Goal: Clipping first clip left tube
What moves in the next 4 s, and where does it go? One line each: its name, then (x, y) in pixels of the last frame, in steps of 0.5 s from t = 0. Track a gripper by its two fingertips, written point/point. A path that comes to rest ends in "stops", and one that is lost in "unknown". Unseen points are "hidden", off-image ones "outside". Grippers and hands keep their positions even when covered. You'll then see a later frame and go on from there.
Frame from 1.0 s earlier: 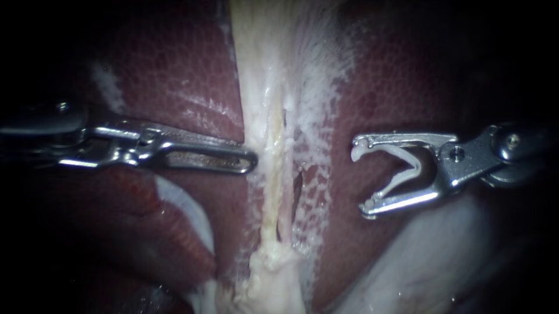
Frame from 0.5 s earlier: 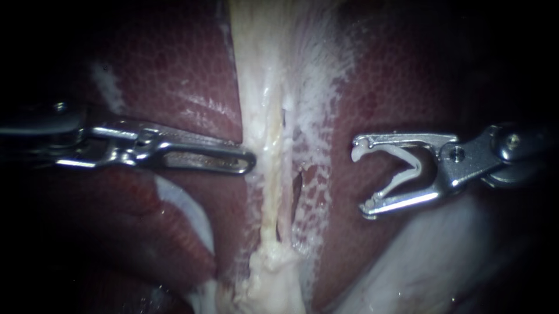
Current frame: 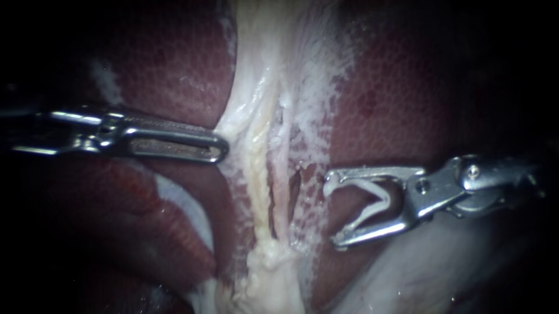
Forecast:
white surgical clip: (358, 208) (306, 215) (287, 220) (274, 235) (264, 244) (245, 249) (243, 258) (243, 255) (245, 247)
left gripper: (228, 147)/(226, 154) (214, 152)/(212, 160) (212, 154)/(211, 162) (212, 155)/(211, 162) (214, 155)/(212, 163) stops
right gripper: (326, 175)/(334, 244) (278, 188)/(280, 250) (260, 195)/(261, 254) (255, 210)/(249, 266) (241, 220)/(239, 277) (218, 227)/(219, 277) (216, 239)/(220, 287) (217, 244)/(219, 277) (218, 245)/(218, 260)

